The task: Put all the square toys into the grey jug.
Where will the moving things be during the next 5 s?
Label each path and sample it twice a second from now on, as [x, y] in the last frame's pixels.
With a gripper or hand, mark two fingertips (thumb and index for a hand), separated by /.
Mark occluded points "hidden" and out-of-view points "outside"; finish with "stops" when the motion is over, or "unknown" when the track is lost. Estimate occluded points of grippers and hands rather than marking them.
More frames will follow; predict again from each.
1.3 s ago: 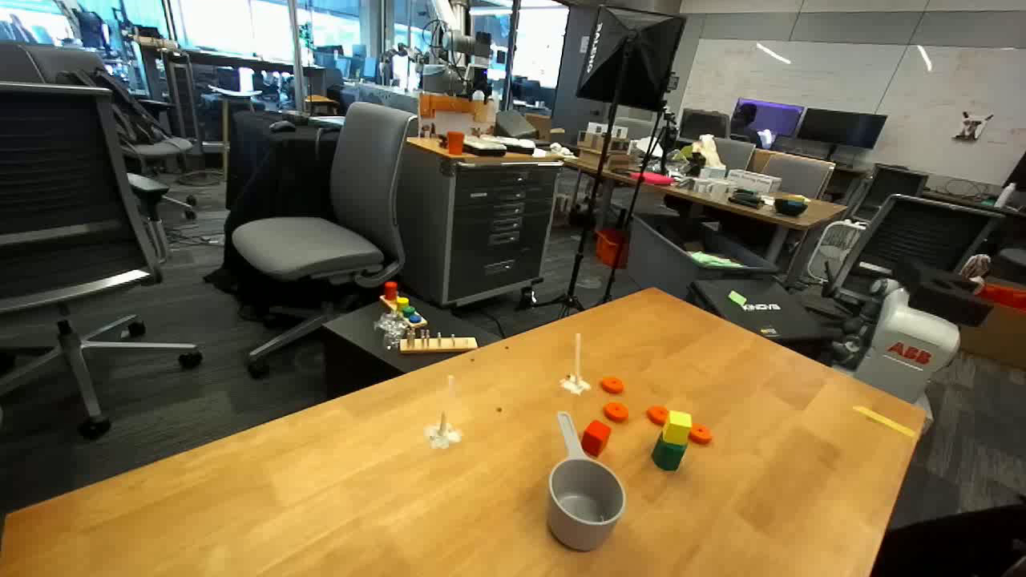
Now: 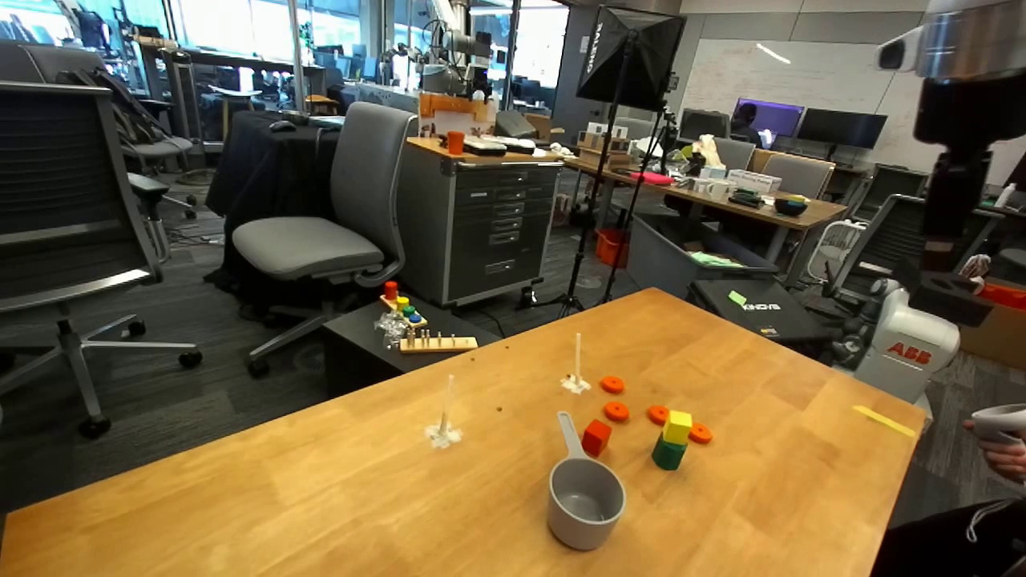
yellow cube: [677, 428] [677, 428] [677, 428] [677, 428] [677, 428] [677, 428] [678, 428] [682, 435] [684, 434] [674, 419] [656, 400]
green cylinder block: [669, 452] [669, 452] [669, 452] [669, 452] [669, 452] [669, 452] [670, 453] [673, 461] [676, 461] [665, 447] [647, 430]
human hand: [968, 423]/[981, 444] outside outside outside [1009, 383]/[1013, 405] [1002, 399]/[1007, 420] [1009, 400]/[1013, 420] [1016, 399]/[1018, 420] [1012, 384]/[1016, 402] [1009, 353]/[1012, 370] [1009, 317]/[1011, 335]
gripper: [949, 228]/[936, 267] [831, 295]/[826, 339] [779, 338]/[777, 386] [763, 342]/[759, 390] [704, 374]/[700, 424] [679, 405]/[677, 455] [665, 425]/[664, 466] [667, 442]/[667, 465] [671, 443]/[671, 465] [665, 426]/[664, 448] [641, 408]/[640, 432]

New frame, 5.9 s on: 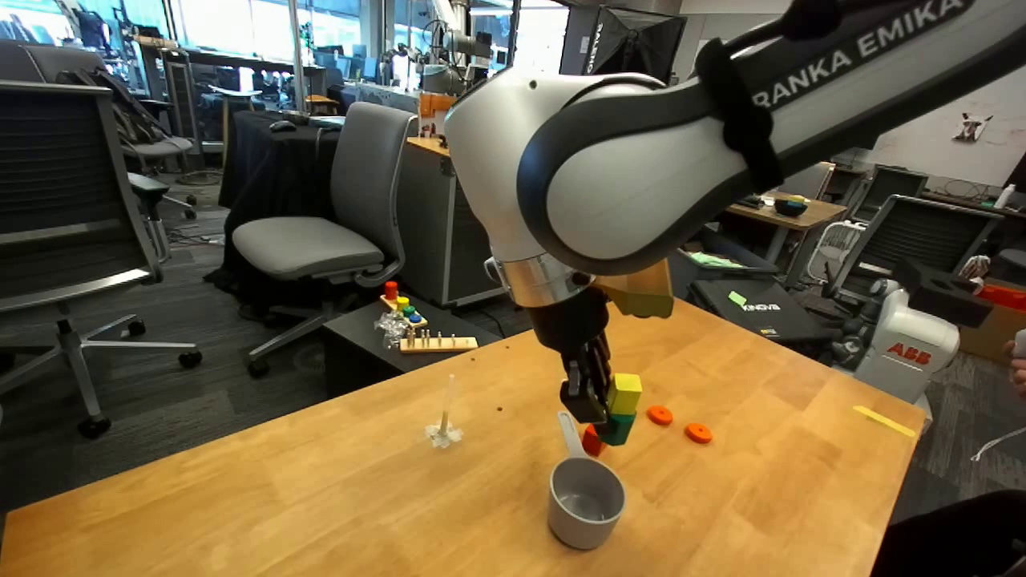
yellow cube: [624, 393] [605, 429] [588, 476] [587, 476] [587, 476] [587, 476] [587, 476] [583, 475] stops
green cylinder block: [614, 425] [597, 460] [582, 508] stops
human hand: [1008, 346]/[1013, 364] [998, 351]/[1007, 370] [991, 333]/[1010, 362] [1005, 324]/[1013, 349] [1016, 336]/[1015, 357] [1006, 372]/[1005, 393] [998, 395]/[993, 414] [997, 394]/[993, 415] [996, 396]/[992, 417] [995, 401]/[989, 422] [996, 390]/[989, 411]
gripper: [609, 400]/[607, 427] [592, 433]/[590, 462] [580, 429]/[577, 478] [581, 404]/[575, 466] [619, 354]/[607, 405] [668, 343]/[656, 388] [646, 381]/[628, 425] [612, 407]/[592, 451] [604, 412]/[583, 456] [609, 413]/[587, 456] [610, 432]/[599, 453]

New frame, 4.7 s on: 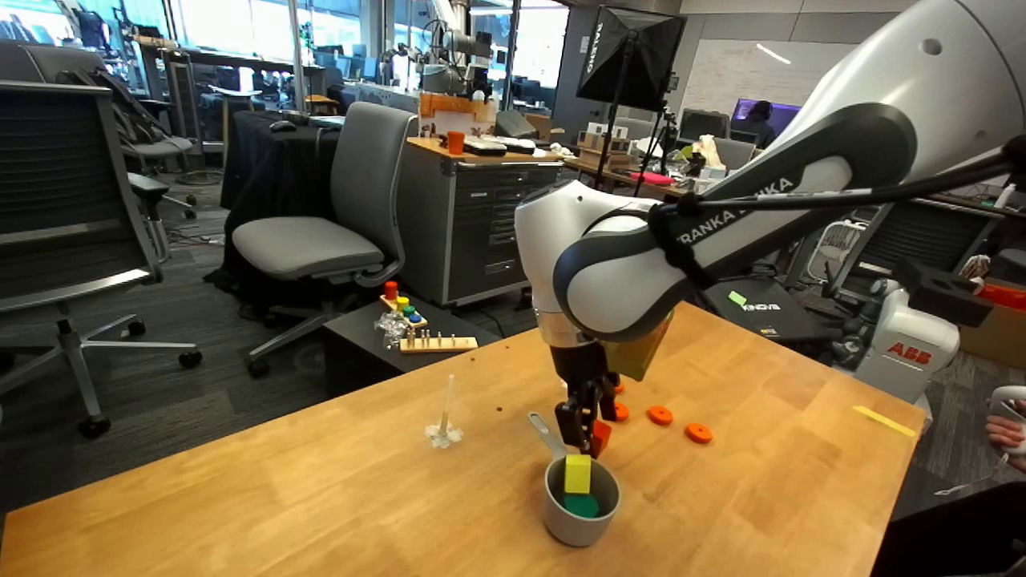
yellow cube: [577, 473] [577, 473] [577, 473] [577, 473] [577, 473] [577, 473] [577, 473] hidden hidden hidden [616, 476]
red cube: [595, 438] [595, 438] [581, 410] [566, 403] [554, 433] [564, 425] [588, 399] hidden hidden hidden [614, 516]
grey jug with handle: [579, 492] [579, 492] [579, 492] [579, 492] [579, 492] [579, 492] [579, 492] hidden hidden hidden [608, 487]
human hand: [994, 404]/[988, 425] [997, 383]/[989, 404] outside outside outside outside outside outside outside outside outside
gripper: [610, 419]/[591, 455] [609, 434]/[600, 451] [598, 410]/[589, 426] [581, 396]/[571, 414] [570, 428]/[559, 450] [579, 418]/[568, 439] [609, 396]/[600, 416] [634, 513]/[631, 545] outside [632, 566]/outside [626, 505]/[622, 537]

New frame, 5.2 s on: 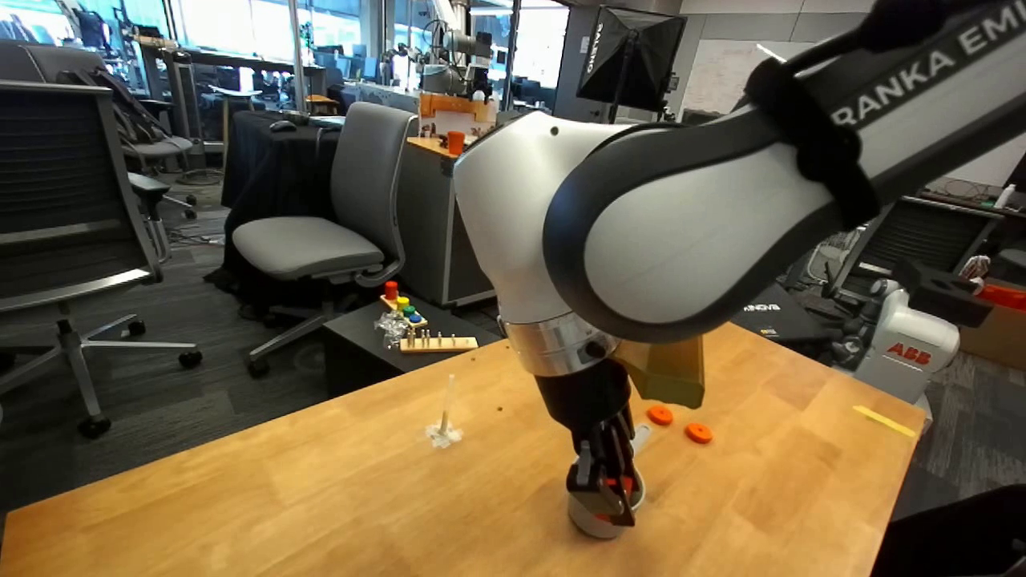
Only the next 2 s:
red cube: [617, 494] [630, 467] [635, 449] [632, 440] [623, 481]
gripper: [628, 489]/[624, 519] [644, 460]/[639, 487] [650, 444]/[644, 468] [647, 432]/[641, 456] [651, 412]/[637, 465]

